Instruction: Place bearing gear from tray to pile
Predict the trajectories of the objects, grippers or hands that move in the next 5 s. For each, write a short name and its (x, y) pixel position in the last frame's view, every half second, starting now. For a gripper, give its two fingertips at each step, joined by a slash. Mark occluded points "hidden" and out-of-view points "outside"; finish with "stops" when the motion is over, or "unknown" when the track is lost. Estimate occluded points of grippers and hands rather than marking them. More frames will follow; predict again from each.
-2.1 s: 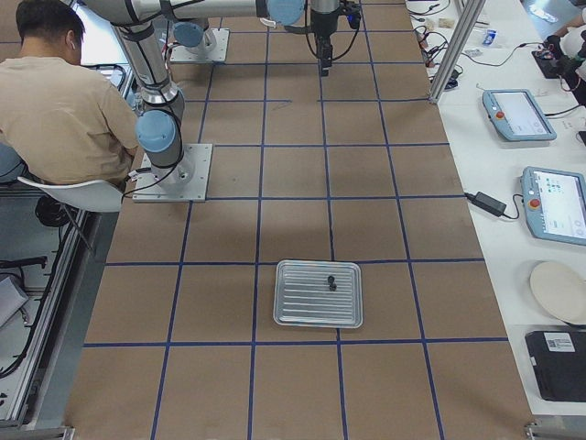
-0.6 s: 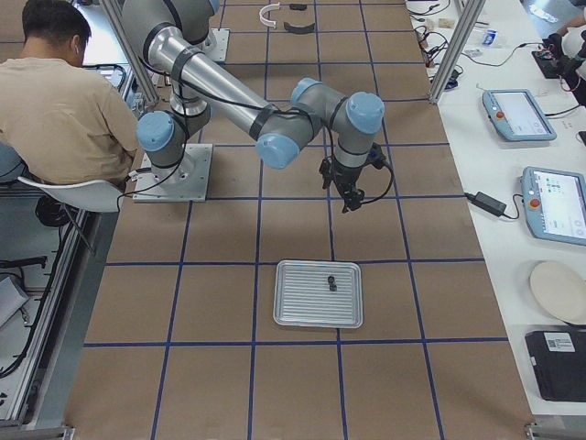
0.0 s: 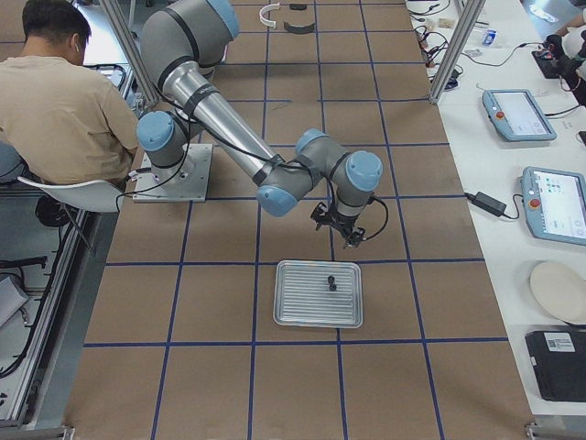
small black bearing gear: (331, 279) (331, 279) (331, 279) (331, 279) (331, 279) (330, 279) (330, 275) (329, 265) (323, 208) (318, 151) (312, 98)
robot's right gripper: (319, 230)/(344, 246) (320, 255)/(348, 262) (311, 271)/(340, 273) (312, 277)/(337, 278) (312, 278)/(335, 279) (317, 280)/(332, 281) (321, 280)/(328, 281) (329, 261)/(336, 263) (331, 193)/(338, 196) (327, 131)/(332, 135) (307, 93)/(310, 97)

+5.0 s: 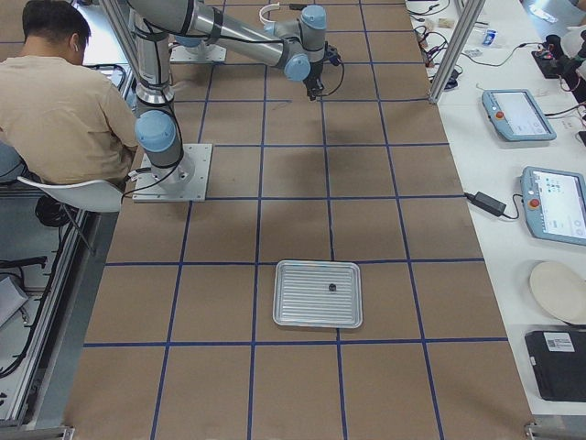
small black bearing gear: (312, 98) (305, 93) (299, 89) (299, 89) (299, 89) (299, 89) (299, 89) (299, 89) (299, 89) (299, 89) (305, 82)
robot's left gripper: outside outside outside outside/(313, 7) (305, 36)/(306, 49) (300, 61)/(301, 75) (299, 74)/(299, 87) (298, 81)/(298, 90) (297, 83)/(297, 92) stops
robot's right gripper: (308, 95)/(311, 98) (295, 83)/(297, 87) (304, 83)/(306, 91) (337, 97)/(340, 114) (356, 155)/(356, 177) (340, 222)/(339, 247) (325, 266)/(326, 292) (329, 278)/(332, 302) (335, 279)/(338, 300) (335, 279)/(339, 296) (333, 279)/(336, 295)

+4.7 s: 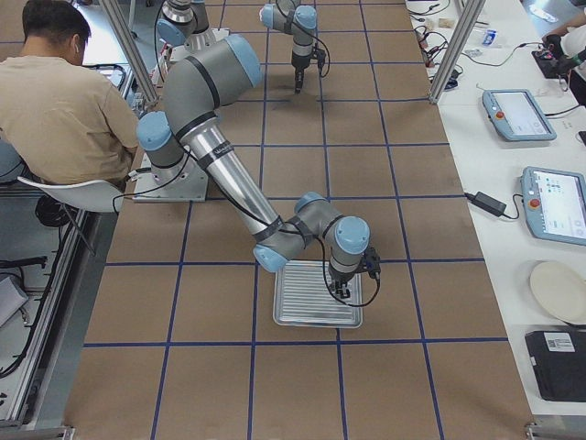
small black bearing gear: (299, 89) (308, 78) hidden hidden hidden hidden hidden hidden hidden hidden hidden
small black bearing gear: (332, 287) (332, 287) (338, 272) (348, 248) (358, 223) (347, 166) (332, 102) (316, 90) (309, 86) stops
robot's left gripper: (296, 88)/(296, 92) (304, 80)/(304, 84) (327, 38)/(327, 41) (324, 2)/(324, 4) outside (302, 10)/(302, 13) (297, 18)/(297, 20) (297, 15)/(297, 21) outside/(306, 6) outside/(325, 7) (323, 24)/(324, 37)
robot's right gripper: (334, 279)/(337, 295) (333, 280)/(336, 294) (334, 283)/(335, 291) (343, 272)/(345, 279) (362, 197)/(363, 203) (354, 129)/(355, 134) (325, 93)/(326, 96) (308, 83)/(308, 86) (320, 71)/(322, 82) (330, 59)/(332, 76) (321, 51)/(323, 69)

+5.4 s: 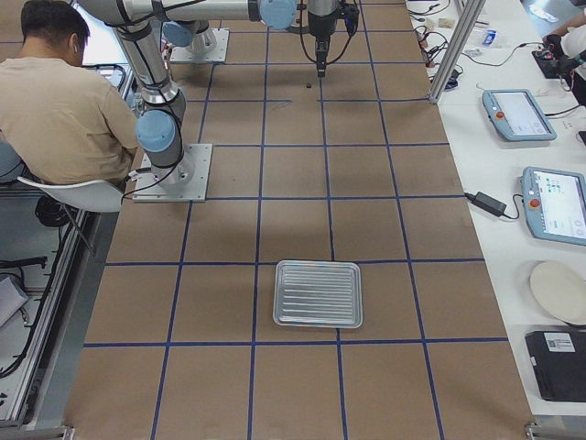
robot's left gripper: (320, 48)/(321, 61) (312, 70)/(312, 82) (308, 77)/(308, 89) (306, 81)/(306, 90) (307, 85)/(308, 88) (323, 62)/(323, 65) (334, 20)/(334, 23) (319, 1)/(319, 3) (304, 5)/(304, 6) (298, 14)/(298, 15) (296, 14)/(296, 16)

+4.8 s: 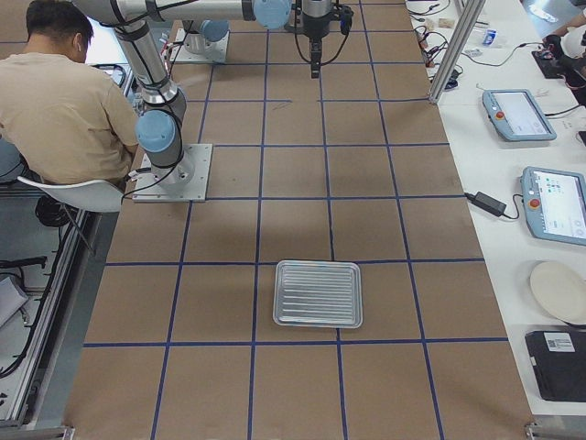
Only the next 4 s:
robot's left gripper: (296, 15)/(296, 16) (296, 15)/(296, 17) (295, 12)/(295, 16) outside/(300, 7) outside outside outside outside outside

